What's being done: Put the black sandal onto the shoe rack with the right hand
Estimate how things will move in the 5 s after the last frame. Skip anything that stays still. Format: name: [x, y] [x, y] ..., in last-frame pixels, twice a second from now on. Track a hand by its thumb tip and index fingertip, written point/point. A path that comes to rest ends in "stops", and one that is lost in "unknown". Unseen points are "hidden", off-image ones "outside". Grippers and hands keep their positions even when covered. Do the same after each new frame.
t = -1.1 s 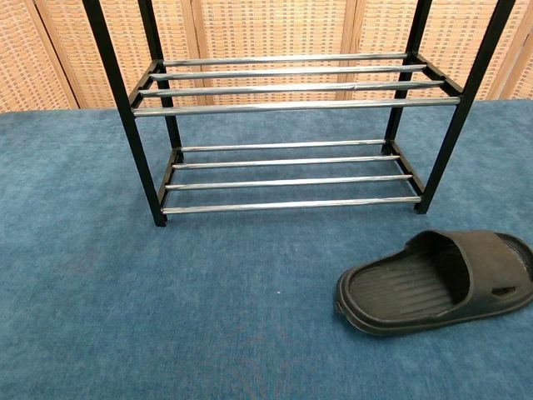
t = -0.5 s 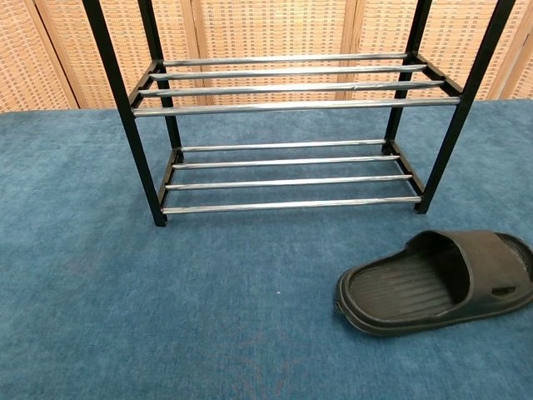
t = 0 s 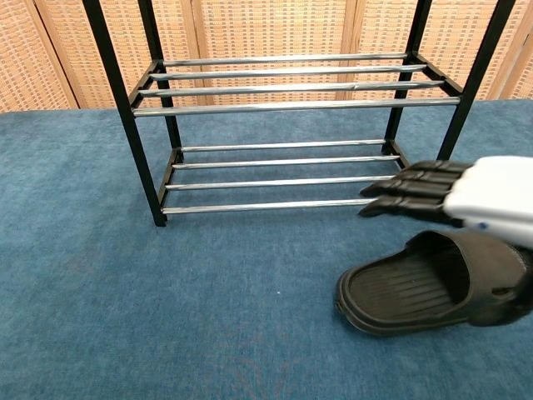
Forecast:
black sandal: [439, 283] [439, 283] [438, 281] [436, 278] [419, 279] [367, 303] [328, 233] [315, 180] [312, 155] [310, 162] [305, 171]
five-fingered robot hand: [472, 321]/[360, 213] [431, 330]/[332, 248] [426, 334]/[337, 259] [423, 332]/[342, 265] [418, 335]/[328, 274] [399, 371]/[279, 334] [360, 279]/[260, 278] [341, 220]/[256, 220] [335, 194]/[257, 198] [343, 191]/[258, 196] [373, 217]/[272, 195]

